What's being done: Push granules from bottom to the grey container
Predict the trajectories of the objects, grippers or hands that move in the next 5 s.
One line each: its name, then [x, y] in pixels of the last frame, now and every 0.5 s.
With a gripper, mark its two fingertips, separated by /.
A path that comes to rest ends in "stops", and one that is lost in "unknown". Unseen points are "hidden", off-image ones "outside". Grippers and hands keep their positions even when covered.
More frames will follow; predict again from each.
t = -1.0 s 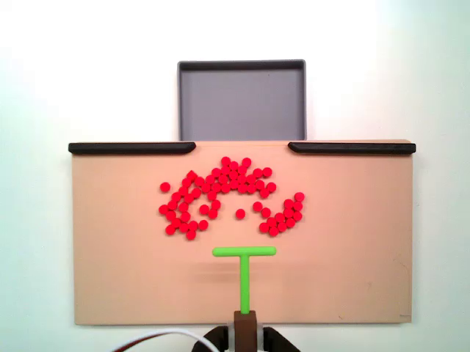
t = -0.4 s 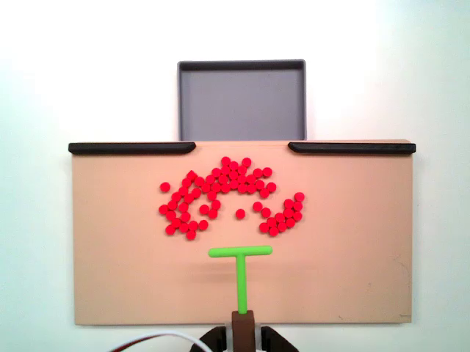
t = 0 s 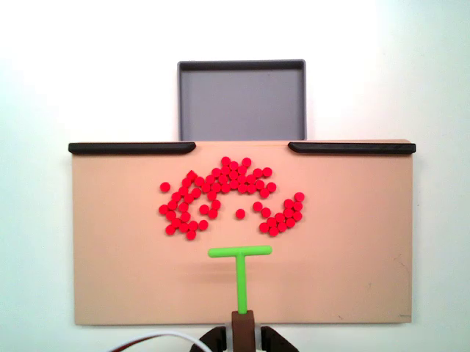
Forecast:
green T-shaped pusher with brown handle: [242, 295] [242, 295] [242, 295] [244, 295] [249, 295] [261, 297] [273, 298] [280, 300] [276, 286] [275, 281] [275, 267]
black robot gripper: [226, 328]/[261, 328] [226, 328]/[261, 328] [226, 328]/[261, 328] [228, 328]/[262, 329] [232, 328]/[267, 329] [245, 328]/[278, 329] [257, 327]/[290, 329] [265, 327]/[296, 328] [263, 314]/[293, 314] [262, 308]/[292, 308] [262, 293]/[291, 293]

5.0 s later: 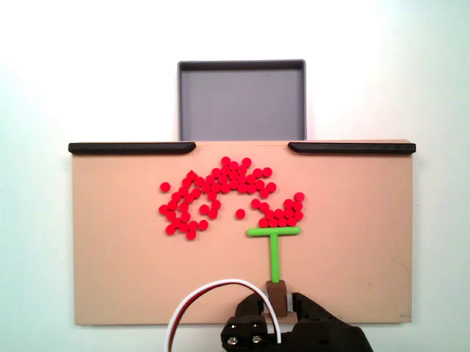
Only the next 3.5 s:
green T-shaped pusher with brown handle: [275, 268] [273, 254] [270, 235] [267, 233] [264, 253] [256, 289] [253, 290] [251, 290]
black robot gripper: [262, 294]/[292, 294] [260, 279]/[290, 278] [257, 260]/[287, 260] [254, 258]/[284, 258] [249, 281]/[282, 281] [239, 319]/[274, 320] [236, 319]/[270, 322] [234, 320]/[268, 323]

